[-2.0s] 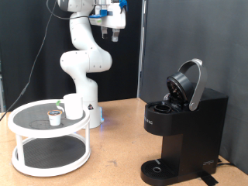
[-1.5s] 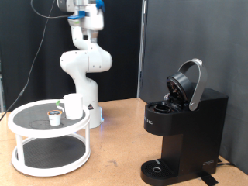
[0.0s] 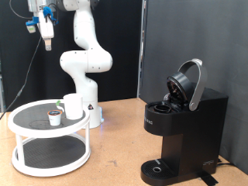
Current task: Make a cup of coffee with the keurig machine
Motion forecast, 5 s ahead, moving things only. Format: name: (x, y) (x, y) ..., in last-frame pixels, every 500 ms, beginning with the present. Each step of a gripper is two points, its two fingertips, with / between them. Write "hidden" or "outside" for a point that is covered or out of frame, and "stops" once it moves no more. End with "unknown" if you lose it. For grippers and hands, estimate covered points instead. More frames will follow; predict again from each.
white coffee pod with orange rim: (55, 118) (55, 118) (55, 118) (55, 118) (55, 118) (55, 118) (55, 118) (55, 118) (55, 118) (55, 117) (54, 109)
gripper: (46, 45)/(48, 49) (46, 52)/(51, 56) (50, 72)/(56, 76) (50, 74)/(59, 78) (49, 83)/(60, 87) (50, 95)/(61, 99) (49, 104)/(60, 110) (49, 111)/(59, 117) (50, 113)/(60, 120) (53, 115)/(59, 118) (53, 107)/(59, 110)

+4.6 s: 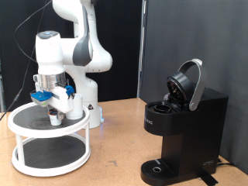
white coffee pod with orange rim: (55, 117) (54, 107) (63, 95) (72, 82) (89, 76) (107, 69) (118, 66) (133, 63) (146, 62) (150, 66) (156, 84)
gripper: (53, 114)/(59, 118) (52, 104)/(57, 107) (54, 100)/(59, 102) (70, 81)/(73, 80) (81, 75)/(84, 75) (103, 67)/(106, 67) (114, 66)/(118, 66) (129, 61)/(133, 62) (143, 61)/(147, 62) (146, 63)/(150, 64) (153, 81)/(158, 83)

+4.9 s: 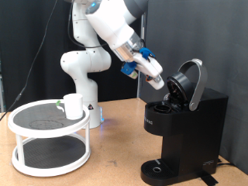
white coffee pod with orange rim: (155, 81) (159, 92) (161, 102) (160, 104) (161, 105) (162, 105) (162, 105) (162, 106) stops
gripper: (152, 77)/(157, 80) (158, 90)/(163, 93) (158, 97)/(163, 101) (157, 100)/(162, 104) (155, 101)/(163, 107) (156, 100)/(166, 107) (152, 93)/(164, 99) (151, 95)/(162, 102) (153, 97)/(165, 104) (152, 91)/(162, 96) (154, 83)/(163, 85)

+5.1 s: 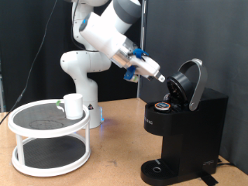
gripper: (153, 79)/(161, 80) (147, 62)/(153, 62) (148, 58)/(154, 57) (165, 46)/(175, 46) (180, 45)/(191, 44) (193, 45)/(203, 45) (208, 42)/(221, 42) (211, 46)/(225, 46) (207, 52)/(219, 54) (207, 56)/(211, 57) (203, 60)/(203, 60)

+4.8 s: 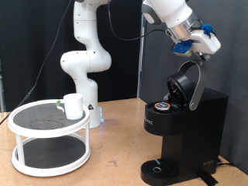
black Keurig lid with silver handle: (187, 85) (186, 85) (183, 85) (177, 87) (174, 93) (171, 98) (170, 102) stops
gripper: (205, 59)/(206, 59) (202, 61)/(202, 61) (193, 60)/(193, 60) (178, 62)/(178, 62) (162, 72)/(162, 72) (150, 87)/(150, 87) (145, 105)/(145, 105) (146, 106)/(146, 106) (142, 109)/(142, 109) (143, 106)/(143, 106) (131, 114)/(131, 114)

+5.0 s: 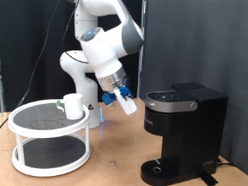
gripper: (131, 114)/(131, 114) (126, 116)/(126, 116) (121, 110)/(121, 110) (115, 97)/(115, 97) (112, 89)/(112, 89) (103, 73)/(103, 73) (98, 69)/(98, 69) (82, 67)/(82, 67) (70, 65)/(70, 65) (63, 66)/(63, 66) (60, 64)/(60, 64)

